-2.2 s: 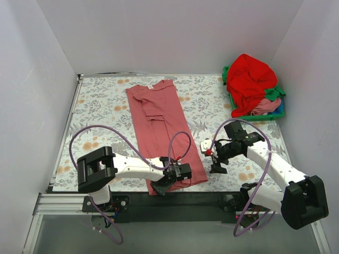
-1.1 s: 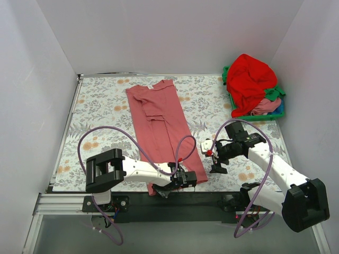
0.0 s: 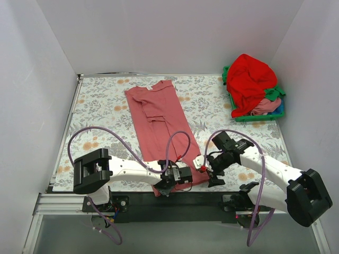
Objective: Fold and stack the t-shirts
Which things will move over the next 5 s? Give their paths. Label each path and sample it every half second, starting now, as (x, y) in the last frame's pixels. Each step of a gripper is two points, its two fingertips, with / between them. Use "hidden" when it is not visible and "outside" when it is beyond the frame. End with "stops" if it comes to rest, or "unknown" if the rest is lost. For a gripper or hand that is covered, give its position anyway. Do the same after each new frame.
dusty pink t-shirt: (165, 136) (165, 136) (164, 135) (161, 127) (160, 117) (159, 115) stops
robot's left gripper: (161, 191)/(162, 192) (161, 192)/(162, 193) (161, 193)/(162, 194) (162, 167)/(164, 168) (145, 126)/(146, 126) (143, 119)/(145, 119) (143, 118)/(144, 118) (141, 118)/(142, 118) (131, 112)/(143, 111) (136, 114)/(149, 120) (147, 138)/(154, 154)
robot's right gripper: (208, 186)/(201, 170) (205, 185)/(200, 174) (200, 176)/(200, 176) (194, 155)/(194, 155) (179, 109)/(179, 109) (176, 108)/(176, 108) (175, 108)/(175, 108) (174, 106)/(174, 106) (173, 105)/(178, 96) (182, 119)/(184, 107) (186, 143)/(183, 127)

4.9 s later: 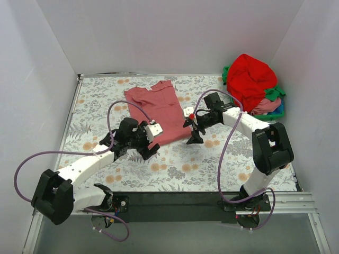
dusty pink t-shirt: (158, 114) (158, 114) (158, 114) (157, 114) (160, 118) (166, 125) (169, 128) (172, 130) (171, 139) (171, 133) (170, 121)
robot's left gripper: (148, 136)/(157, 152) (144, 137)/(151, 150) (143, 138)/(150, 150) (145, 142)/(147, 145) (148, 150)/(149, 154) (150, 155)/(153, 170) (155, 152)/(157, 164) (157, 159)/(157, 161) (159, 172)/(159, 174) (155, 152)/(155, 154) (151, 120)/(152, 121)
robot's right gripper: (186, 143)/(183, 127) (186, 144)/(183, 129) (185, 142)/(183, 127) (186, 143)/(184, 130) (184, 139)/(184, 139) (193, 153)/(193, 153) (195, 156)/(195, 156) (198, 157)/(198, 157) (202, 164)/(202, 164) (192, 134)/(192, 134) (181, 101)/(181, 101)

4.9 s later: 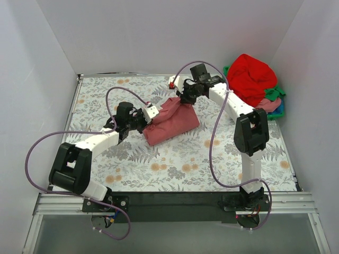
dusty pink t-shirt: (171, 121) (166, 116) (162, 113) (159, 111) (157, 109) (157, 109) (157, 109) (157, 108) stops
robot's left gripper: (152, 121)/(152, 122) (145, 112)/(146, 113) (137, 108)/(138, 109) (134, 107)/(136, 108) (115, 83)/(133, 84) (126, 114)/(139, 110) (128, 111)/(136, 107) (129, 101)/(131, 100) (127, 99)/(137, 95) (113, 93)/(128, 89) (125, 112)/(137, 108)
robot's right gripper: (181, 102)/(181, 102) (175, 97)/(175, 97) (167, 91)/(167, 91) (166, 90)/(166, 90) (167, 89)/(177, 80) (181, 113)/(186, 103) (187, 130)/(190, 119) (186, 131)/(189, 120) (187, 132)/(190, 121) (177, 106)/(178, 106) (175, 115)/(175, 115)

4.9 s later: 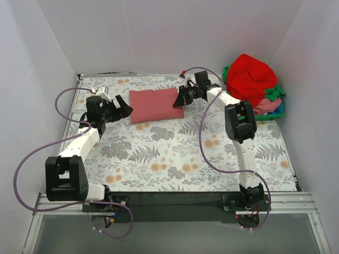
dusty pink t-shirt: (157, 105) (158, 106) (158, 107) (158, 107) (158, 107) (158, 107) (146, 104) (114, 97) (106, 97) stops
robot's left gripper: (119, 113)/(133, 109) (141, 108)/(146, 104) (155, 116)/(157, 114) (137, 101)/(150, 95) (126, 106)/(137, 98) (140, 104)/(146, 101) (128, 100)/(130, 100) (91, 99)/(93, 99) (73, 97)/(86, 91) (103, 85)/(116, 81) (126, 93)/(136, 91)
robot's right gripper: (173, 106)/(173, 106) (176, 117)/(176, 117) (178, 117)/(178, 117) (184, 108)/(187, 105) (196, 126)/(201, 117) (197, 132)/(200, 122) stops

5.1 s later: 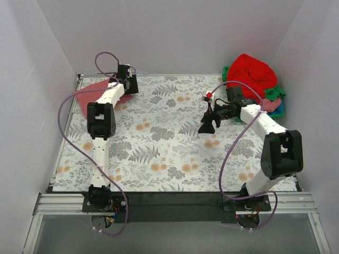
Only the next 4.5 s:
robot's left gripper: (126, 93)/(135, 92) (129, 98)/(131, 98) (119, 112)/(133, 110) (102, 112)/(113, 107) (124, 96)/(135, 96) (123, 99)/(128, 99) (120, 95)/(123, 95) (116, 93)/(128, 93) (109, 98)/(126, 94) (114, 118)/(130, 115)
robot's right gripper: (198, 131)/(201, 121) (198, 131)/(202, 121) (199, 131)/(202, 121) (199, 131)/(202, 121) (199, 131)/(202, 121) (199, 131)/(202, 121) (199, 131)/(202, 121) (200, 131)/(203, 121) (212, 117)/(223, 104) (237, 106)/(258, 100)

